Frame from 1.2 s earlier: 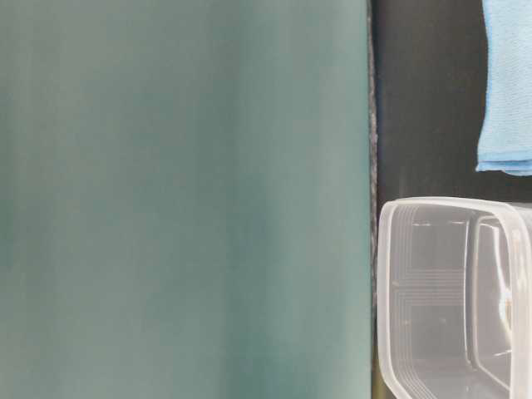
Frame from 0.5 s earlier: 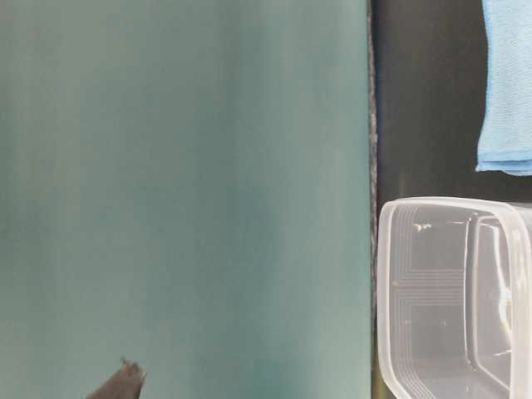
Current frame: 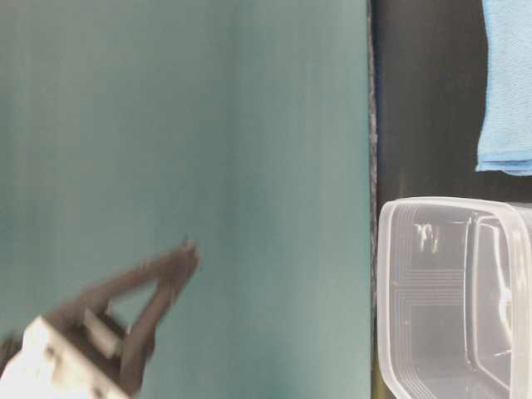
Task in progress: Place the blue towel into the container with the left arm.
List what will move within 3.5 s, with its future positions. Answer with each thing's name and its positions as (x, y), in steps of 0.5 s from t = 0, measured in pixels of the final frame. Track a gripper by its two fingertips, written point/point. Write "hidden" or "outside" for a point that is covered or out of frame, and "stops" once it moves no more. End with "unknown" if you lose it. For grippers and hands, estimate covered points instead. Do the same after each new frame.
folded blue towel: (509, 90) (509, 90) (509, 90) (516, 81) (399, 165) (283, 250) (301, 292) (424, 296)
black robot gripper: (198, 252)/(190, 244) (356, 85)/(350, 75) (530, 62)/(530, 23) (530, 53)/(530, 44) (393, 155)/(390, 148) (255, 258)/(249, 251) (264, 311)/(257, 305) (321, 320)/(303, 306)

